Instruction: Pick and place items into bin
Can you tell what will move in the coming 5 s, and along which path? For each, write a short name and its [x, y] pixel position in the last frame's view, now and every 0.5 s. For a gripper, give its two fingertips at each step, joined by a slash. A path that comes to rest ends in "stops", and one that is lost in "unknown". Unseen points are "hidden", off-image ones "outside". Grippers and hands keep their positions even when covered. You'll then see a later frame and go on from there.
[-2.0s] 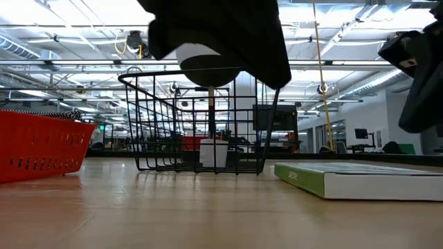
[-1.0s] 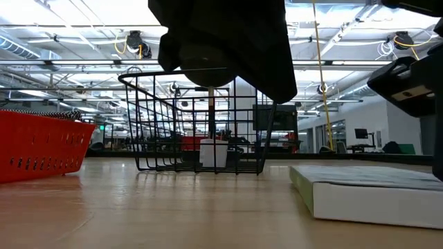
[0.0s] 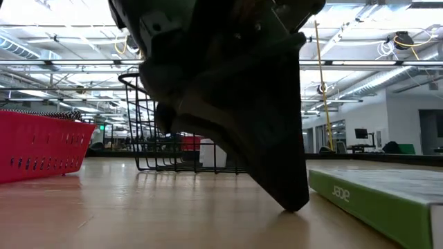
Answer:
green and white Acer box: [426, 199] [426, 199] [412, 190] [398, 180] [384, 166] [365, 133] [360, 126] [359, 126] [385, 130] [407, 126] [417, 126]
left gripper: [290, 208]/[299, 205] [321, 194]/[332, 192] [310, 194]/[322, 192] [299, 194]/[311, 193] [296, 191]/[308, 189] [323, 173]/[335, 170] [345, 162]/[361, 159] [366, 153]/[386, 149] [379, 141]/[398, 137] [372, 141]/[389, 137] [370, 141]/[388, 138]
right gripper: outside outside outside outside outside [422, 114]/[440, 118] [424, 116]/[441, 119] [425, 117]/[442, 121] [431, 120]/[442, 124] [433, 124]/[442, 129] outside

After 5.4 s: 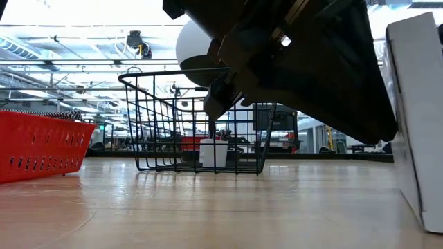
left gripper: [370, 141]/[389, 138] [371, 141]/[391, 137] [372, 141]/[391, 137] [363, 146]/[382, 143] [333, 165]/[349, 163] [300, 158]/[312, 157] outside outside outside outside outside
right gripper: outside outside outside outside outside outside [424, 33]/[442, 33] [385, 44]/[442, 43] [380, 49]/[442, 48] [371, 76]/[442, 77] [365, 78]/[442, 81]

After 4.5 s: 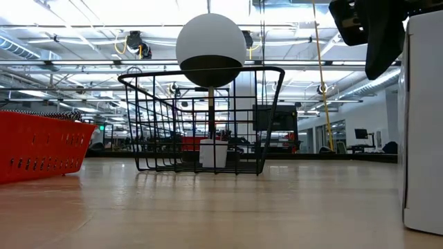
green and white Acer box: [427, 124] [427, 124] [407, 123] [388, 27] hidden hidden hidden hidden hidden hidden hidden
right gripper: [371, 76]/[442, 77] [365, 78]/[442, 81] [400, 90]/[440, 94] outside outside outside outside outside outside outside outside

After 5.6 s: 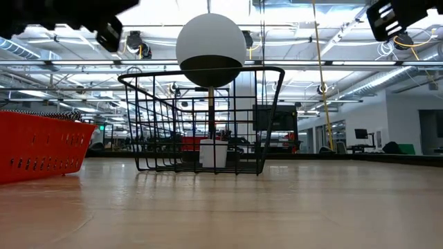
left gripper: [133, 0]/[138, 1] [106, 0]/[110, 0] [94, 4]/[98, 8] [91, 18]/[95, 22] [91, 34]/[94, 37] [90, 46]/[94, 49] stops
right gripper: outside outside [401, 26]/[426, 22] [388, 33]/[412, 26] [373, 41]/[396, 30] [361, 48]/[382, 34] stops

